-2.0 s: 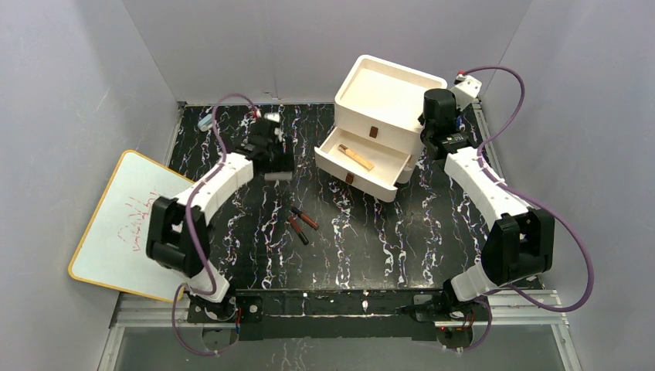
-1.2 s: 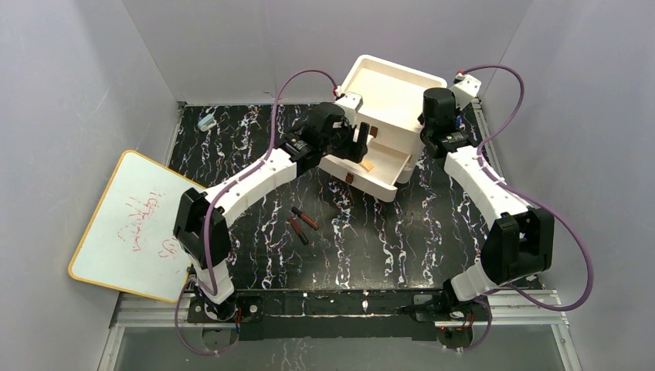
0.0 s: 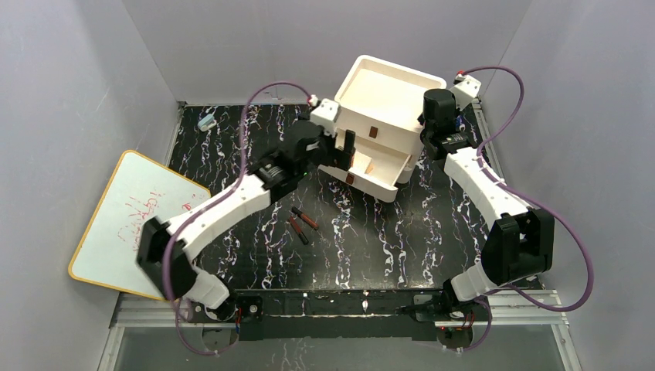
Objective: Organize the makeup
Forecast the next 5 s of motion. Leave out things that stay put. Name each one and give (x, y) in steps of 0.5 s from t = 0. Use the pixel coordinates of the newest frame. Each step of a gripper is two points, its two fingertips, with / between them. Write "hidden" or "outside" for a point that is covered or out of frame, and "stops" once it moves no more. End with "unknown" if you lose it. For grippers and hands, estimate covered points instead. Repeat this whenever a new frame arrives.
cream middle drawer: (363, 163) (363, 163) (365, 160) (370, 153) (375, 146) (377, 144) stops
beige concealer tube: (356, 159) (356, 159) (358, 155) (361, 147) hidden hidden hidden hidden hidden hidden hidden
robot's left gripper: (324, 137)/(353, 149) (321, 203)/(345, 216) (349, 178)/(373, 190) (356, 165)/(379, 180) (364, 131)/(390, 145) (360, 136)/(385, 150) (358, 136)/(384, 147) (346, 156)/(372, 166) (353, 154)/(378, 163) (361, 165)/(376, 171) (366, 169)/(366, 169)

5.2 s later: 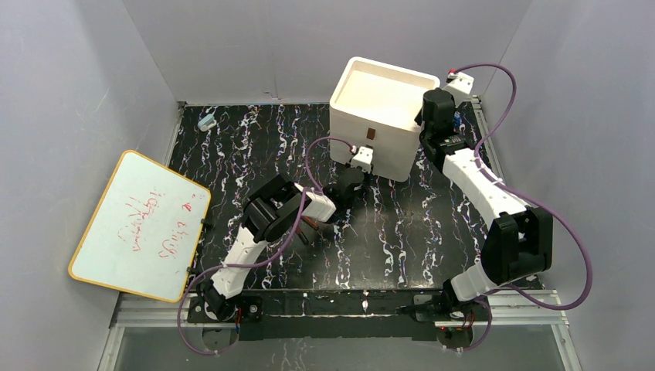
cream bottom drawer: (374, 157) (374, 157) (370, 161) (362, 173) (356, 181) stops
red lip gloss with black cap: (304, 217) (304, 217) (304, 217) hidden hidden hidden (302, 221) (293, 238) (283, 258) (279, 273) (276, 282)
red lip gloss with black cap: (298, 231) (298, 231) (298, 231) (298, 231) hidden hidden (298, 231) (291, 245) (278, 266) (268, 282) (263, 293)
robot's left gripper: (364, 168)/(369, 169) (366, 163)/(370, 165) (366, 166)/(366, 166) (353, 185)/(353, 185) (335, 198)/(347, 201) (307, 199)/(334, 197) (301, 203)/(321, 195) (304, 212)/(323, 203) (282, 187)/(308, 182) (248, 272)/(273, 257) (255, 291)/(281, 276)

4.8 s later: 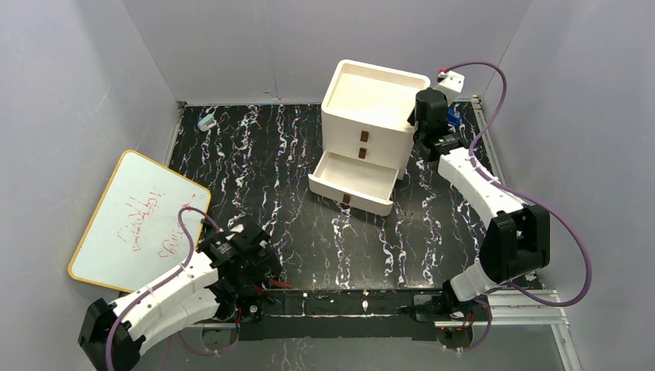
red lip gloss with black cap: (276, 282) (277, 282) (282, 275) (310, 236) (326, 201) stops
red lip gloss with black cap: (262, 292) (266, 293) (279, 290) (308, 245) (321, 221) (324, 208) stops
robot's left gripper: (253, 287)/(278, 272) (261, 290)/(287, 275) (274, 288)/(301, 277) (307, 244)/(330, 236) (305, 228)/(328, 222) (305, 212)/(327, 205) (306, 207)/(328, 199) (305, 209)/(327, 200) (299, 217)/(320, 206) (301, 216)/(320, 203) (307, 212)/(325, 197)

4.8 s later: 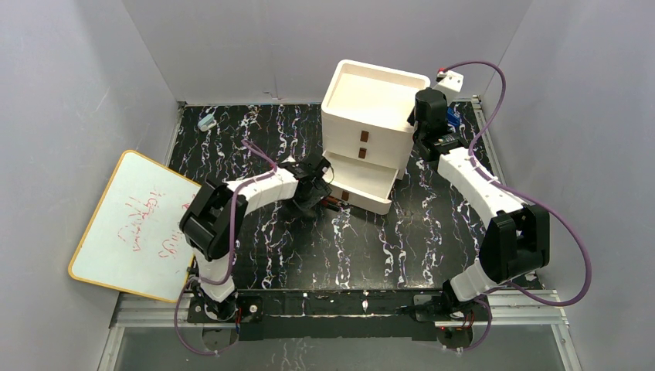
red lip gloss with black cap: (325, 205) (325, 206) (324, 210) (325, 213) (318, 212) (324, 181) (340, 176) (354, 171) (361, 163) stops
robot's left gripper: (305, 213)/(324, 198) (310, 213)/(322, 200) (312, 213)/(321, 202) (323, 212)/(324, 210) (308, 214)/(309, 212) (319, 172)/(320, 171) (343, 157)/(344, 155) (346, 160)/(351, 151) (307, 168)/(313, 158) (307, 205)/(313, 196) (315, 200)/(321, 193)

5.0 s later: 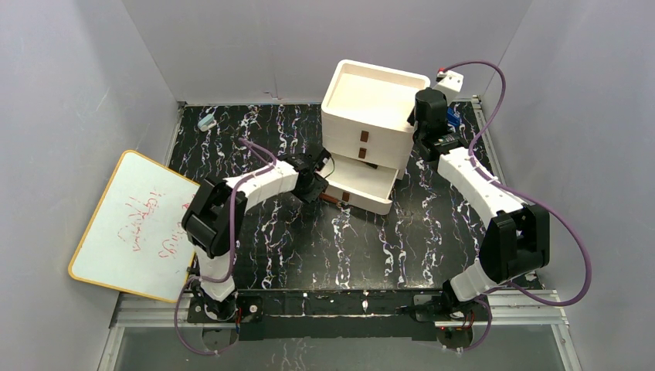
cream bottom drawer: (354, 181) (354, 181) (354, 181) (354, 181) (354, 181) (354, 181) (351, 176) (349, 174) (349, 174) (351, 171) (362, 152)
red lip gloss with black cap: (325, 197) (320, 203) (325, 203) (329, 200) (353, 156) (351, 174) (356, 169) (362, 165) (362, 165) (362, 165) hidden
robot's left gripper: (316, 200)/(322, 192) (317, 203)/(322, 196) (324, 199)/(324, 199) (322, 208)/(322, 208) (351, 153)/(352, 153) (347, 178)/(347, 178) (346, 162)/(356, 147) (313, 173)/(337, 177) (293, 201)/(319, 210) (331, 184)/(355, 195) (348, 155)/(372, 166)

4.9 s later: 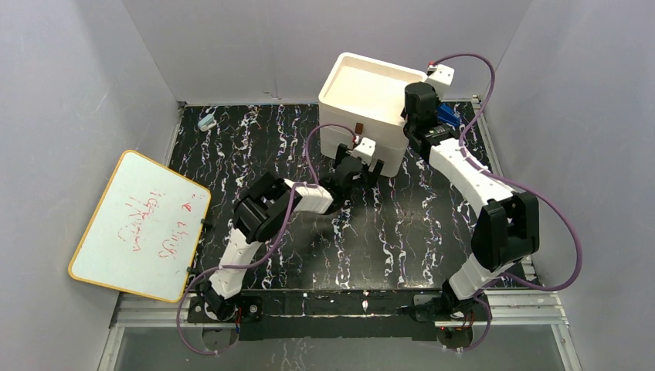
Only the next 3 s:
robot's left gripper: (351, 155)/(375, 166) (314, 97)/(346, 108) outside (272, 30)/(314, 43) (267, 33)/(308, 45) (227, 31)/(269, 35) (198, 35)/(238, 33)
robot's right gripper: (413, 108)/(416, 110) (401, 112)/(429, 119) (433, 3)/(476, 12) (427, 41)/(470, 45) (427, 43)/(470, 45) (426, 47)/(469, 49) (431, 39)/(476, 41)

